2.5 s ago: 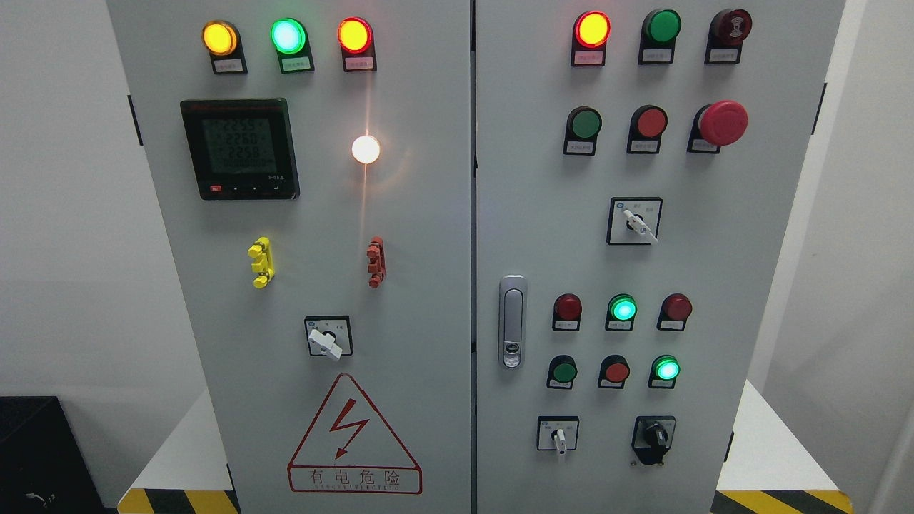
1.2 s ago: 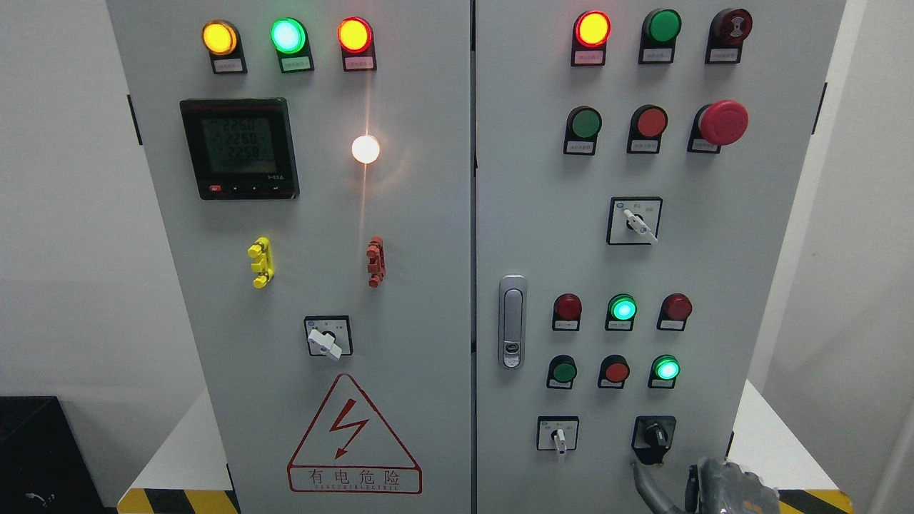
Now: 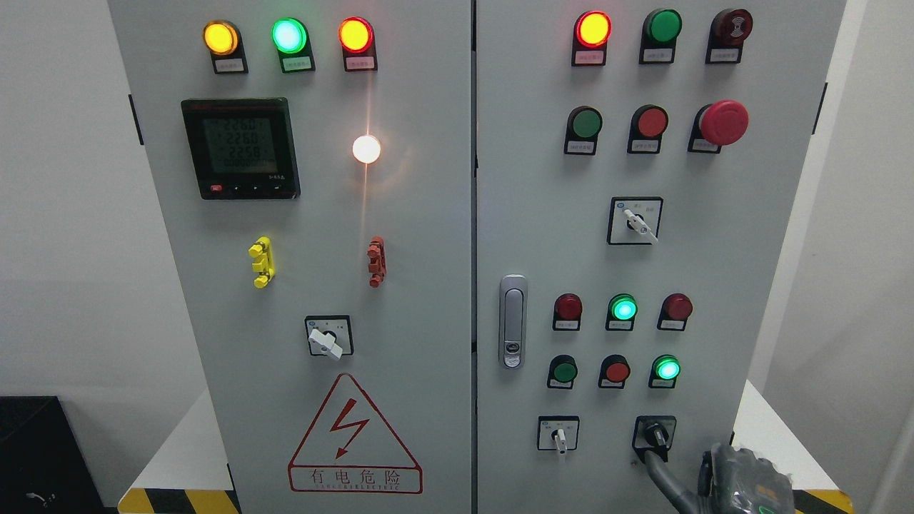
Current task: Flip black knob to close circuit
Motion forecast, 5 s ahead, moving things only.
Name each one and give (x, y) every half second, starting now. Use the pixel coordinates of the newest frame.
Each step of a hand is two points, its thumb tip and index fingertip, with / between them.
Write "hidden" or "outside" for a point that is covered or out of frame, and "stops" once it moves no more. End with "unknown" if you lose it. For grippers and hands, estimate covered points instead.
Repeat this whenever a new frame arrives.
right robot hand: (648, 454)/(706, 460) (659, 456)/(714, 461) (666, 458)/(719, 460) (667, 458)/(721, 460) (665, 459)/(719, 463) (654, 458)/(708, 463) (643, 465)/(699, 471) (640, 483)/(695, 487) (655, 500)/(706, 507) outside outside

